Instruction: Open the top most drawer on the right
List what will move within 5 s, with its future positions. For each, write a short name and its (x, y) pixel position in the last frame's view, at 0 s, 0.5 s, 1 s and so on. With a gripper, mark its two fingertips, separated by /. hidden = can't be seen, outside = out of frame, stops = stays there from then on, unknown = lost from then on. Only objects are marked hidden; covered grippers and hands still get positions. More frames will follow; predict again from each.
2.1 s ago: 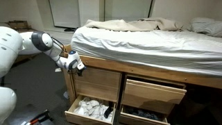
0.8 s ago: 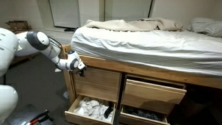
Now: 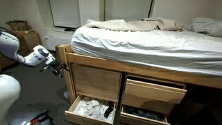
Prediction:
gripper: (63, 76)/(68, 71) (71, 77)/(77, 72) (82, 80)/(90, 75) (90, 90)/(101, 86) (89, 102)/(99, 102) (93, 101)/(102, 103) (113, 97)/(122, 102) (117, 97)/(125, 103) (120, 94)/(125, 103) (122, 94)/(125, 104) (122, 89)/(123, 99)

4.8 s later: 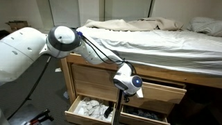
gripper: (123, 90)/(124, 100) (122, 89)/(122, 99) (125, 81)/(123, 90) (127, 79)/(125, 87) (129, 76)/(127, 84) (127, 79)/(126, 87) (125, 82)/(123, 90) (127, 87)/(126, 95) (140, 73)/(138, 82) (138, 75)/(136, 84) (128, 83)/(126, 92)

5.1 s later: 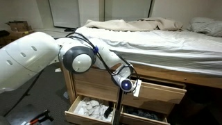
gripper: (128, 83)/(126, 91) (127, 80)/(125, 88) (125, 80)/(125, 89) (126, 79)/(126, 87) (128, 77)/(127, 85) (124, 79)/(123, 87) (124, 80)/(123, 88) (129, 75)/(129, 83) (127, 79)/(126, 87) (124, 86)/(123, 94) (127, 80)/(126, 88)

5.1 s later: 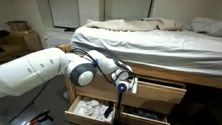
gripper: (127, 80)/(127, 87) (127, 80)/(126, 88) (131, 76)/(130, 84) (134, 75)/(134, 83) (131, 77)/(129, 84) (131, 81)/(129, 88) (130, 84)/(128, 92) (132, 78)/(131, 86) (133, 75)/(132, 83) (133, 75)/(132, 83) (131, 77)/(129, 84)

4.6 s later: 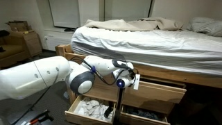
gripper: (132, 76)/(131, 83) (131, 77)/(129, 84) (128, 80)/(127, 88) (130, 82)/(129, 90) (138, 84)/(137, 93) (135, 85)/(134, 93) (138, 82)/(136, 91) (138, 81)/(136, 90) (129, 85)/(128, 94) (129, 84)/(129, 92) (129, 82)/(128, 90)

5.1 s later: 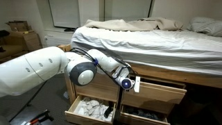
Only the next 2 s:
gripper: (129, 80)/(128, 89) (129, 80)/(128, 88) (123, 82)/(122, 90) (122, 84)/(121, 92) (121, 90)/(120, 98)

